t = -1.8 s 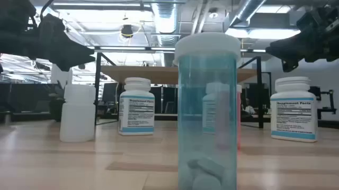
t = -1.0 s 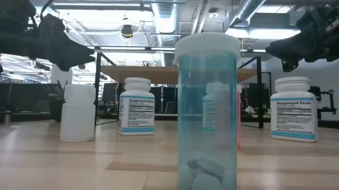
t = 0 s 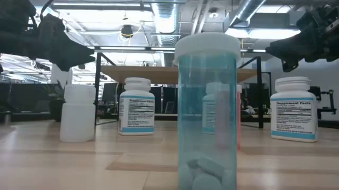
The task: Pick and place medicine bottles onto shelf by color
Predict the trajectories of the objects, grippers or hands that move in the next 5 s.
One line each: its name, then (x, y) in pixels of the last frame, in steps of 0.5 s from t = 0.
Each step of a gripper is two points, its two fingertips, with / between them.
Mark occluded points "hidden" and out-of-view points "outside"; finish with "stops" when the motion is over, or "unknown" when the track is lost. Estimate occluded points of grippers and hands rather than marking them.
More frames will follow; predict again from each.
robot's left gripper: (95, 59)/(94, 54) (95, 59)/(94, 54) (95, 59)/(94, 54) (95, 59)/(94, 54) (95, 61)/(95, 51) (94, 62)/(96, 53) (94, 62)/(96, 53) (95, 54)/(96, 45) outside outside outside
robot's right gripper: (270, 49)/(265, 54) (270, 49)/(265, 54) (270, 49)/(265, 54) (270, 49)/(265, 54) (269, 44)/(265, 50) (272, 17)/(266, 26) (276, 3)/(267, 18) (277, 1)/(266, 21) (277, 0)/(266, 21) outside/(269, 20) (282, 4)/(269, 26)

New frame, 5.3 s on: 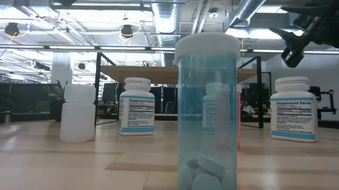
small white plastic bottle: hidden hidden hidden hidden hidden hidden (112, 5) (121, 31) (129, 56) (131, 64) (133, 65)
robot's left gripper: (46, 1)/outside outside outside outside outside outside outside (132, 38)/(134, 35) (128, 55)/(129, 53) (133, 62)/(134, 60) (136, 62)/(137, 60)
robot's right gripper: (282, 8)/(269, 29) (279, 23)/(269, 44) stops

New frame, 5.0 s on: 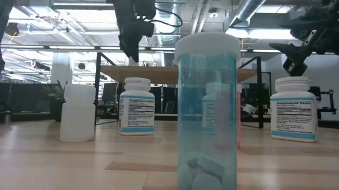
white supplement bottle with blue label: (294, 109) (294, 109) (294, 109) (294, 109) (294, 109) (294, 109) (294, 109) (295, 110) (295, 110) (304, 102) (272, 56)
robot's left gripper: (136, 62)/(137, 60) (159, 22)/(157, 11) (124, 0)/outside outside outside outside outside outside outside outside outside
robot's right gripper: (279, 25)/(269, 46) (279, 25)/(269, 46) outside/(274, 11) outside outside (334, 12)/(310, 38) (311, 59)/(291, 80) (289, 72)/(277, 88) (296, 104)/(285, 111) (303, 95)/(297, 102) (277, 25)/(269, 37)

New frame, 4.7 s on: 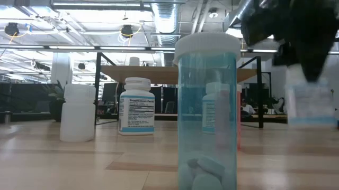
white supplement bottle with blue label: (309, 96) (247, 29) (236, 41) (226, 52) (222, 58) stops
robot's right gripper: (308, 80)/(302, 89) (252, 18)/(247, 27) (230, 37)/(228, 41) (223, 49)/(222, 52) (222, 61)/(220, 63) (224, 62)/(220, 64) (222, 59)/(218, 61) (222, 16)/(220, 24) outside outside/(279, 14) outside/(285, 22)

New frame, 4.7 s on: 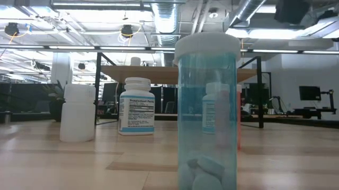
small white plastic bottle: hidden hidden hidden hidden hidden (106, 7) (123, 33) (131, 51) (126, 57) (122, 60) (122, 60)
robot's left gripper: outside outside outside outside outside outside (128, 37)/(129, 33) (129, 49)/(129, 46) (123, 56)/(123, 54) (121, 59)/(121, 55) (131, 46)/(133, 40)

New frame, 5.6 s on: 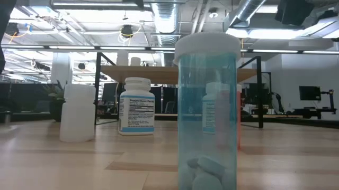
white supplement bottle with blue label: (216, 108) (216, 108) (216, 108) (216, 108) (216, 108) (216, 108) (216, 108) (217, 107) (219, 66) (220, 9) (222, 23)
robot's left gripper: (140, 4)/outside outside outside outside (15, 26)/outside (6, 36)/outside (7, 37)/outside (7, 37)/outside (17, 37)/outside (21, 37)/outside (21, 36)/outside
robot's right gripper: outside/(285, 23) outside/(294, 22) outside/(276, 33) (254, 15)/(256, 46) (222, 43)/(231, 58) (213, 79)/(223, 85) (213, 89)/(222, 93) (216, 101)/(222, 102) (217, 52)/(221, 60) outside/(223, 8) (220, 9)/(222, 15)

